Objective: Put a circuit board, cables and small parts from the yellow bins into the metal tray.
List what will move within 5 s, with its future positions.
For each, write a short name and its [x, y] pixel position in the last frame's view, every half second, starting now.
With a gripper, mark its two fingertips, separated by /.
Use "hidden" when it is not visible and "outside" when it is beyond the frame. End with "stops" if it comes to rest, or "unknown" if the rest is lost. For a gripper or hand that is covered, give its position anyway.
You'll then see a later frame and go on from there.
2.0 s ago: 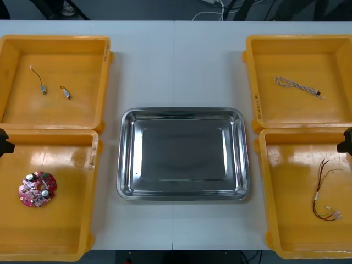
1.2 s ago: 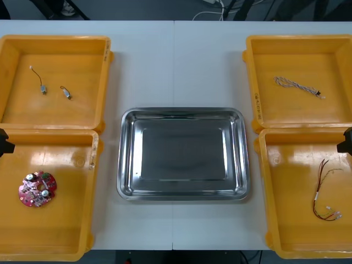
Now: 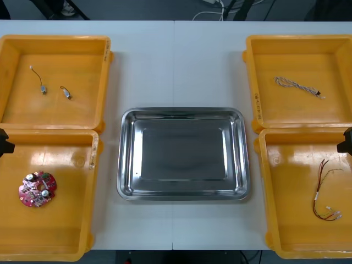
robot's left gripper: [12, 148]/outside [12, 148]/outside [12, 148]/outside [12, 148]/outside [12, 148]/outside [12, 150]/outside [13, 151]/outside [10, 154]/outside [26, 155]/[10, 145] [35, 162]/[20, 151] [44, 168]/[31, 157]
robot's right gripper: [337, 150]/outside [337, 150]/outside [337, 150]/outside [337, 150]/outside [337, 150]/outside [338, 149]/outside [343, 145]/outside [340, 148]/outside [331, 170]/[351, 172] [316, 179]/[335, 185] [313, 185]/[331, 194]

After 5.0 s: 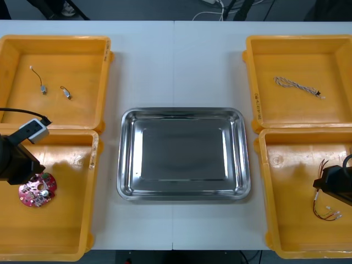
round red circuit board: [37, 189] [37, 189] [37, 189] [37, 189] [37, 189] [37, 189] [39, 191] [36, 191] [19, 184] [32, 172] [72, 161]
red, black and yellow cable: [325, 193] [325, 193] [325, 193] [325, 193] [325, 193] [325, 193] [325, 193] [324, 192] [323, 190] [335, 187] [351, 179]
robot's left gripper: [44, 168]/[31, 157] [49, 175]/[37, 163] [52, 179]/[41, 167] [53, 179]/[41, 167] [51, 180]/[40, 168] [55, 182]/[44, 170] [49, 177]/[47, 175] [44, 181]/[43, 179] [27, 167]/[25, 165] [42, 150]/[40, 149] [76, 141]/[74, 139]
robot's right gripper: [313, 185]/[331, 194] [315, 191]/[333, 200] [314, 191]/[332, 201] [312, 192]/[331, 200] [309, 192]/[327, 200] [304, 191]/[321, 199] [303, 192]/[320, 200] [302, 192]/[319, 200] [309, 195]/[310, 196] [330, 188]/[331, 189] outside

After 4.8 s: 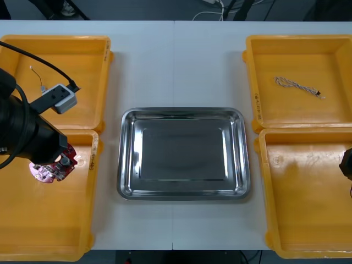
round red circuit board: [53, 162] [100, 160] [123, 162] [143, 165] [150, 169] [153, 172] [152, 173] stops
red, black and yellow cable: [351, 179] hidden hidden [331, 122] [312, 126] [302, 129] [296, 132] [293, 133] [289, 134] [285, 135] [255, 143]
robot's left gripper: [61, 143]/[59, 141] [103, 140]/[101, 139] [127, 145]/[124, 144] [146, 146]/[144, 145] [155, 151]/[153, 150] [154, 156]/[152, 155] [153, 156]/[151, 155] [154, 156]/[152, 155] [160, 161]/[146, 152] [153, 158]/[137, 149] [131, 127]/[112, 123]
robot's right gripper: [351, 177]/[351, 177] outside outside [328, 135]/[329, 135] [306, 138]/[306, 138] [306, 139]/[306, 138] [299, 143]/[299, 143] [293, 143]/[294, 142] [293, 142]/[294, 142] [287, 144]/[288, 144] [259, 152]/[260, 151]

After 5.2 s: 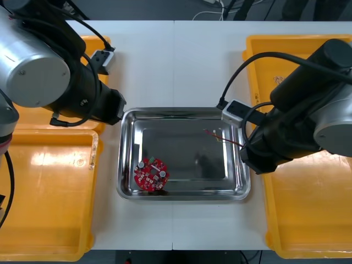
red, black and yellow cable: [241, 147] [217, 157] [216, 169] [208, 174] [205, 176] stops
small motor with long lead: hidden hidden hidden [40, 82] [40, 82] [40, 82] hidden [40, 82] [41, 82] [38, 80] [32, 69]
robot's left gripper: [121, 114]/[102, 110] [83, 100]/[64, 98] [52, 92]/[32, 88] [45, 87]/[26, 84] [43, 82]/[25, 81] [44, 86]/[27, 85] [47, 90]/[31, 90] [50, 90]/[34, 91] [45, 90]/[41, 91] [43, 94]/[39, 94] [32, 81]/[28, 80]
robot's right gripper: [247, 153]/[247, 153] [222, 162]/[223, 162] [227, 170]/[227, 170] [216, 175]/[216, 175] [215, 185]/[217, 171] [216, 184]/[218, 166] [227, 167]/[232, 150] [248, 127]/[257, 111] [285, 103]/[299, 92] [311, 95]/[328, 88] [322, 82]/[343, 79]

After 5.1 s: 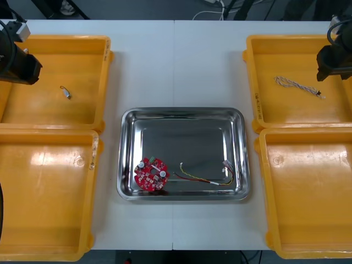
small motor with long lead: [31, 67] [50, 62] hidden hidden hidden hidden hidden hidden hidden [149, 127] [149, 127]
robot's left gripper: [31, 81]/[27, 81] [42, 78]/[37, 77] [90, 90]/[86, 89] [125, 105]/[122, 104] [140, 125]/[136, 124] [149, 128]/[146, 127] [149, 133]/[145, 132] [155, 132]/[143, 129] [158, 132]/[142, 128] [137, 126]/[119, 123] [112, 99]/[92, 100]
robot's right gripper: [319, 80]/[340, 79] [305, 75]/[324, 81] [306, 71]/[319, 84] [304, 67]/[310, 82] [303, 75]/[306, 90] [303, 74]/[305, 89] [299, 82]/[300, 97] [298, 81]/[298, 96] [296, 81]/[296, 96] [296, 83]/[297, 97] [299, 85]/[301, 99]

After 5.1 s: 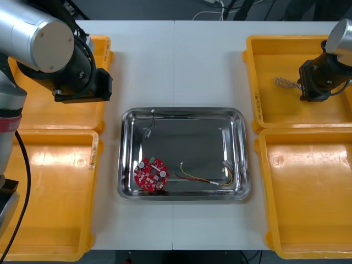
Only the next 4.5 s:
small motor with short lead: hidden hidden [66, 93] [66, 93] [66, 93] [66, 93] hidden hidden [61, 97] [51, 85]
twisted white and purple cable: [298, 86] [299, 87] [299, 87] [303, 88] [307, 87] [311, 72] [305, 56] [286, 48] [281, 48] [255, 63]
robot's left gripper: [107, 96]/[88, 98] [82, 87]/[63, 91] [65, 87]/[46, 88] [65, 87]/[47, 88] [71, 93]/[55, 94] [71, 94]/[55, 96] [73, 96]/[57, 98] [67, 97]/[64, 97] [65, 100]/[62, 100] [57, 89]/[53, 89]
robot's right gripper: [299, 84]/[301, 99] [300, 87]/[301, 95] [302, 90]/[302, 90] [306, 88]/[307, 88] [321, 72]/[321, 73] [330, 51]/[330, 51] [326, 33]/[326, 33] [311, 22]/[312, 22] [297, 21]/[297, 21] [268, 44]/[268, 43]

